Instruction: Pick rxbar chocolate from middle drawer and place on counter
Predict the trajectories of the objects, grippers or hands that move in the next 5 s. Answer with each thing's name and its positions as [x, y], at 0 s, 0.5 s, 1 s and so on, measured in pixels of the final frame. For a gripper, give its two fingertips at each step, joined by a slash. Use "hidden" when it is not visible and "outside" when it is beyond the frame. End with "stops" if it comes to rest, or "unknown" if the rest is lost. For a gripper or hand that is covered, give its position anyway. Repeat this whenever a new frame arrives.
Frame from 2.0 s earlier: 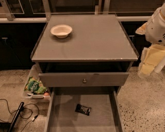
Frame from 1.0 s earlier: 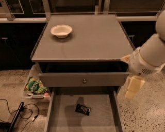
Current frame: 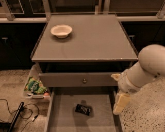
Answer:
robot gripper: [111, 76]/[115, 113] [106, 84]/[109, 117] [101, 93]/[103, 121] [101, 93]/[102, 121] [98, 94]/[98, 121] [96, 95]/[95, 121] [93, 98]/[92, 123] [91, 98]/[89, 124] [89, 99]/[86, 124] [87, 99]/[85, 124] [87, 99]/[84, 124]

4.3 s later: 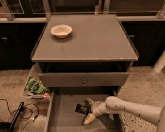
black rxbar chocolate: [83, 110] [83, 110] [83, 110] [83, 110] [83, 110] [82, 110] [82, 110] [83, 109] [85, 106] [88, 104] [93, 100]
robot gripper: [87, 98]/[85, 124] [87, 99]/[84, 124] [87, 99]/[84, 123] [84, 103]/[82, 120] [83, 105]/[81, 117] [83, 106]/[81, 114] [83, 106]/[81, 114] [83, 105]/[82, 113] [85, 102]/[84, 110] [88, 100]/[88, 108] [92, 96]/[92, 105]

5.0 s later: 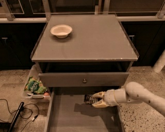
black rxbar chocolate: [93, 100] [97, 92] [101, 87] [105, 77] [111, 58] [112, 56] [110, 51] [105, 44] [100, 41] [98, 42] [97, 44]
robot gripper: [92, 96]/[92, 105] [97, 88]/[96, 97] [100, 82]/[100, 92] [104, 72]/[104, 83] [110, 53]/[111, 64] [111, 50]/[111, 61] [109, 45]/[109, 56] [105, 39]/[105, 49] [100, 36]/[100, 46] [98, 37]/[97, 46] [97, 39]/[97, 48]

